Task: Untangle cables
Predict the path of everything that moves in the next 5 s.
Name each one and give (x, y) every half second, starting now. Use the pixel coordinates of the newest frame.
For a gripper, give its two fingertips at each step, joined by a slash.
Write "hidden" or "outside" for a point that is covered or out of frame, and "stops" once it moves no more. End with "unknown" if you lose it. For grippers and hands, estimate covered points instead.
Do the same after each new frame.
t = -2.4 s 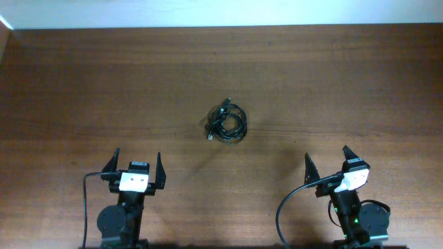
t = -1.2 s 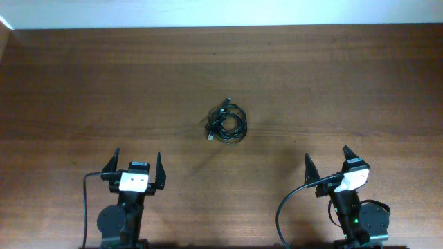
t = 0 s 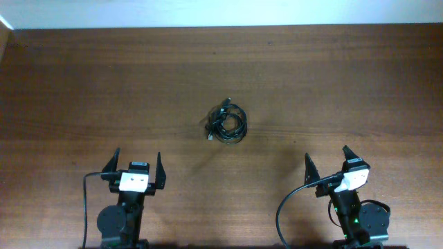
tangled black cable bundle: (227, 122) (227, 122) (227, 122) (227, 122) (227, 122) (227, 122) (227, 122) (223, 107) (219, 94) (221, 94) (213, 94)
robot's left gripper: (119, 150)/(158, 154) (122, 146)/(160, 151) (118, 109)/(158, 119) (131, 74)/(166, 86) (173, 86)/(203, 96) (237, 102)/(249, 113) (233, 117)/(238, 121) (230, 85)/(230, 85) (220, 64)/(220, 64) (222, 62)/(222, 62) (177, 64)/(177, 64)
robot's right gripper: (308, 155)/(343, 148) (306, 156)/(341, 148) (313, 159)/(352, 146) (312, 123)/(350, 113) (286, 102)/(314, 99) (307, 101)/(334, 107) (307, 102)/(335, 109) (308, 100)/(334, 106) (245, 86)/(262, 89) (220, 93)/(235, 100) (256, 108)/(266, 111)

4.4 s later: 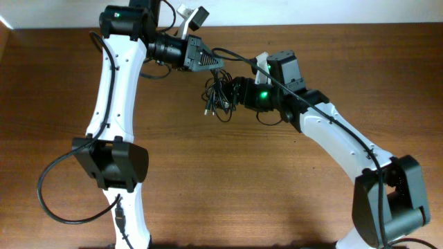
tangled black cable bundle: (219, 94) (226, 95) (165, 91) (221, 93) (227, 100) (254, 102) (275, 106) (270, 115) (272, 118) (261, 125) (232, 134)
robot's left gripper: (222, 63)/(222, 63) (192, 62)/(192, 62) (165, 63)/(165, 63) (220, 58)/(220, 58) (224, 64)/(224, 64) (216, 69)/(216, 69) (171, 73)/(180, 75) (247, 85)/(257, 92) (260, 87)/(271, 87) (250, 90)/(250, 90) (196, 79)/(196, 79)
robot's right gripper: (221, 91)/(236, 97) (243, 105)/(251, 108) (264, 98)/(276, 100) (234, 98)/(249, 94) (232, 94)/(243, 85) (257, 77)/(257, 77) (278, 91)/(278, 91) (275, 95)/(276, 95) (276, 96)/(276, 96) (281, 99)/(281, 99) (237, 111)/(251, 111)

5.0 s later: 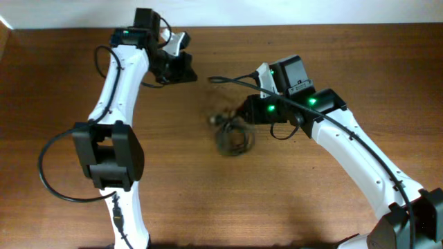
tangled black cable bundle: (233, 133) (230, 137) (233, 129) (237, 121) (246, 110) (268, 96) (250, 106) (233, 115) (220, 104) (213, 94) (213, 94)
robot's left gripper: (198, 78)/(198, 78) (224, 120)/(226, 121) (228, 131)/(241, 133) (223, 131)/(224, 131) (234, 96)/(234, 96) (217, 87)/(217, 87) (168, 89)/(175, 88) (204, 79)/(212, 83) (244, 89)/(244, 89) (216, 72)/(216, 72) (211, 75)/(211, 75)
robot's right gripper: (239, 112)/(245, 112) (267, 109)/(297, 116) (267, 110)/(298, 116) (267, 111)/(298, 116) (252, 103)/(275, 104) (260, 100)/(260, 100) (274, 109)/(274, 109) (245, 111)/(245, 111) (244, 116)/(248, 116) (254, 97)/(267, 99) (253, 88)/(270, 92)

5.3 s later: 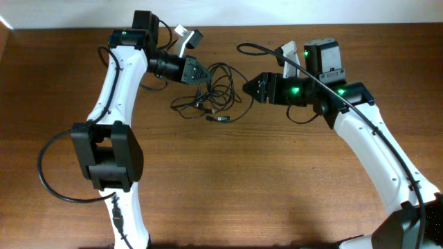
tangled black cable bundle: (213, 94) (217, 108) (221, 122) (251, 114) (248, 116) (228, 105) (218, 93) (235, 85) (234, 75) (233, 80) (238, 101)
robot's left gripper: (211, 76)/(211, 76) (212, 80)/(212, 80) (197, 68)/(216, 74) (225, 74)/(229, 87) (259, 92)/(259, 93) (241, 63)/(241, 63) (229, 58)/(229, 58) (232, 40)/(232, 40) (235, 17)/(235, 17) (179, 14)/(179, 14) (169, 71)/(169, 71)
robot's right gripper: (245, 87)/(261, 90) (254, 90)/(254, 90) (238, 90)/(238, 90) (254, 76)/(254, 76) (254, 72)/(254, 72) (325, 61)/(325, 61) (273, 72)/(288, 79) (245, 73)/(261, 81) (235, 62)/(243, 68) (257, 75)/(257, 76) (283, 84)/(283, 84)

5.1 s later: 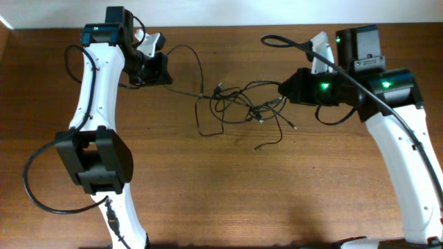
tangled black cable bundle: (239, 107) (244, 122) (248, 130) (251, 122) (253, 105) (256, 98) (241, 88) (222, 86) (214, 80) (211, 74) (216, 71)
robot's left gripper: (171, 81)/(171, 81) (156, 86)/(183, 92) (189, 79)/(199, 88) (231, 90)/(239, 97) (259, 83)/(260, 89) (273, 69)/(274, 70) (237, 72)/(237, 72) (208, 65)/(208, 65) (214, 67)/(214, 67) (180, 56)/(180, 56) (197, 52)/(197, 52)
robot's right gripper: (280, 89)/(280, 89) (257, 99)/(257, 99) (257, 100)/(257, 100) (257, 85)/(257, 85) (261, 64)/(261, 64) (259, 63)/(259, 63) (298, 87)/(298, 87) (255, 81)/(268, 84) (235, 89)/(252, 96) (283, 83)/(283, 83) (236, 71)/(258, 71)

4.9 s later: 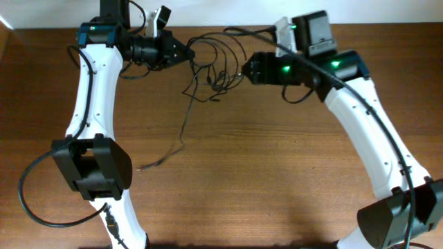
tangled black cable bundle: (214, 72) (220, 76) (220, 85) (218, 86) (220, 94) (222, 102) (223, 105) (224, 107) (227, 101) (231, 92) (234, 95)
robot's left gripper: (194, 54)/(194, 54) (195, 53)/(195, 53) (174, 63)/(174, 63) (181, 65)/(182, 65) (175, 64)/(183, 68) (195, 65)/(206, 72) (239, 82)/(246, 87) (238, 94)/(248, 96) (245, 65)/(245, 65) (245, 57)/(245, 57) (251, 57)/(251, 57)
robot's right gripper: (243, 69)/(264, 70) (255, 74)/(255, 74) (285, 83)/(285, 83) (286, 64)/(286, 64) (298, 62)/(299, 62) (309, 93)/(345, 102) (321, 91)/(358, 101) (321, 90)/(358, 101) (316, 86)/(352, 97) (252, 61)/(277, 67) (247, 60)/(265, 70)

